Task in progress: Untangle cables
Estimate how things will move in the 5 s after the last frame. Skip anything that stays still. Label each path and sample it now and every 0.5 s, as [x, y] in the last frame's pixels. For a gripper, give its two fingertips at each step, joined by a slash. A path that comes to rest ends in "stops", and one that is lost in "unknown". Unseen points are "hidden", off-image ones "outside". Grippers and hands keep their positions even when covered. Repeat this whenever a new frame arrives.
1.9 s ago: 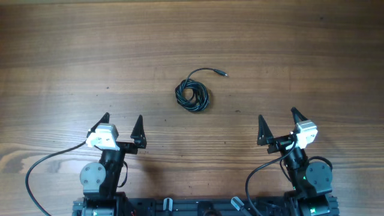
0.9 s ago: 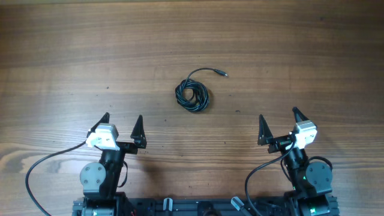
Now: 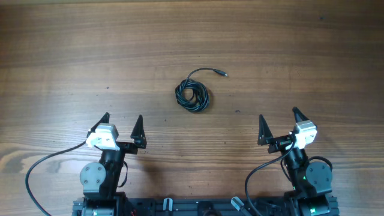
robot's left gripper: [109, 114]/[139, 116] [109, 114]/[139, 116] [109, 114]/[139, 116] [109, 114]/[139, 116] [109, 114]/[139, 116] [109, 114]/[139, 116] [109, 114]/[139, 116] [109, 114]/[139, 116] [109, 114]/[139, 116] [107, 114]/[138, 115] [110, 93]/[141, 99]
robot's right gripper: [261, 115]/[292, 108] [261, 115]/[292, 108] [261, 115]/[292, 108] [261, 115]/[292, 108] [261, 115]/[292, 108] [261, 116]/[292, 108] [261, 116]/[292, 108] [261, 116]/[292, 108] [261, 116]/[292, 108] [258, 117]/[289, 108] [261, 111]/[294, 98]

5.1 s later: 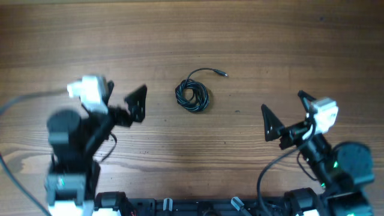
black coiled cable bundle: [193, 94] [193, 94] [193, 94] [193, 94] [194, 93] [192, 72] [199, 61] [204, 57] [206, 64] [196, 70] [194, 68]
robot's left gripper: [113, 84]/[144, 87] [151, 76]/[169, 72] [166, 85]/[177, 81] [174, 93]/[185, 90] [177, 93]/[184, 91] [180, 84]/[181, 84] [197, 77]/[197, 76] [204, 66]/[204, 66] [203, 64]/[203, 64] [181, 71]/[182, 71] [183, 57]/[183, 57]
robot's right gripper: [263, 105]/[297, 92] [249, 75]/[281, 66] [235, 75]/[254, 76] [235, 81]/[254, 86] [238, 81]/[258, 86] [240, 78]/[261, 82] [220, 72]/[239, 75] [221, 71]/[240, 71] [236, 65]/[245, 60] [212, 74]/[228, 74] [203, 69]/[217, 67]

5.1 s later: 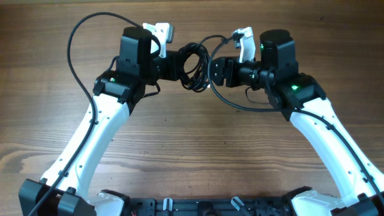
black coiled cable bundle: [194, 67] [204, 65] [206, 75] [209, 81] [211, 81] [205, 77] [197, 73] [192, 72] [190, 75] stops
robot's left gripper: [183, 57]/[183, 57] [194, 52]/[195, 52] [190, 62]/[191, 61] [169, 68]/[186, 62] [192, 81]/[203, 79] [201, 79]/[202, 79] [178, 78]/[179, 78] [179, 81]/[179, 81] [185, 85]/[185, 84] [181, 86]/[181, 85] [181, 84]/[181, 83]
robot's right gripper: [202, 67]/[217, 65] [209, 67]/[212, 68] [215, 77]/[216, 78] [219, 79]/[220, 79] [217, 80]/[218, 80] [221, 84]/[223, 85] [212, 78]/[226, 79] [192, 75]/[198, 76] [190, 79]/[196, 80] [188, 83]/[192, 84] [190, 83]/[190, 83]

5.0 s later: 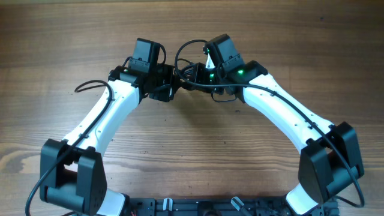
black coiled cable bundle: [188, 76] [188, 74] [205, 67] [202, 67] [205, 63] [208, 62] [212, 64] [217, 71] [223, 70] [231, 51] [233, 47]
robot's left gripper: [181, 84]/[181, 83] [175, 82]/[175, 81] [195, 61]/[196, 61] [193, 58]/[194, 58] [194, 57]/[195, 57] [194, 57]/[195, 57] [198, 63]/[199, 63] [207, 69]/[207, 69] [208, 68]/[208, 68] [214, 61]/[214, 61] [211, 40]/[211, 40]
robot's right gripper: [190, 83]/[190, 83] [200, 71]/[200, 71] [212, 73]/[222, 73] [215, 77]/[233, 71] [218, 77]/[227, 76] [212, 84]/[212, 84] [213, 76]/[213, 76] [215, 71]/[219, 72] [247, 72]/[266, 77] [243, 71]/[268, 69] [268, 42]/[282, 45]

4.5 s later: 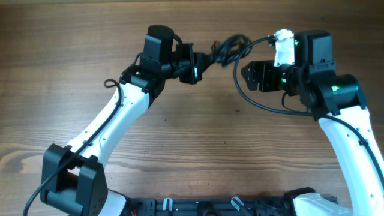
black coiled cable bundle: [231, 49] [233, 47] [235, 44] [234, 47] [221, 67] [208, 88] [199, 103] [208, 99] [209, 103] [208, 109] [207, 115]
robot's left gripper: [216, 58]/[215, 57] [211, 41]/[211, 40] [213, 42]/[213, 41] [221, 54]/[221, 53] [212, 96]/[212, 96] [199, 107]/[199, 107] [186, 96]/[187, 96] [193, 87]/[193, 87] [187, 101]/[206, 99] [200, 116]/[212, 122] [205, 120]/[211, 123]
robot's right gripper: [242, 71]/[267, 69] [267, 41]/[280, 43] [227, 33]/[234, 32] [233, 28]/[234, 29] [232, 40]/[232, 40] [242, 64]/[242, 64] [248, 79]/[260, 81] [252, 79]/[265, 82] [264, 86]/[280, 91] [261, 88]/[279, 93] [254, 90]/[272, 95]

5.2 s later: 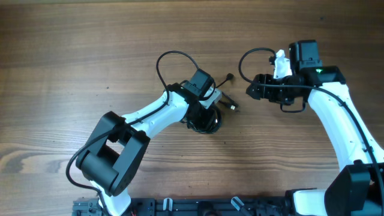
black coiled cable bundle: [207, 115] [206, 112] [197, 91] [194, 90] [194, 83] [218, 88] [201, 105] [188, 119] [191, 121] [190, 116] [185, 96]
robot's left gripper: [206, 121]/[210, 123] [207, 118]/[208, 118] [201, 92]/[201, 92] [201, 90]/[201, 90] [195, 84]/[195, 84] [140, 81]/[140, 81] [159, 95]/[165, 94] [168, 100]/[180, 102] [184, 105]/[195, 111] [194, 106]/[194, 107] [184, 86]/[184, 86]
robot's right gripper: [247, 91]/[265, 95] [229, 97]/[247, 99] [223, 83]/[238, 80] [197, 86]/[212, 87] [205, 86]/[206, 86] [228, 86]/[229, 86] [200, 104]/[201, 103] [196, 109]/[197, 109] [196, 110]/[197, 110] [198, 99]/[204, 97] [199, 93]/[206, 87]

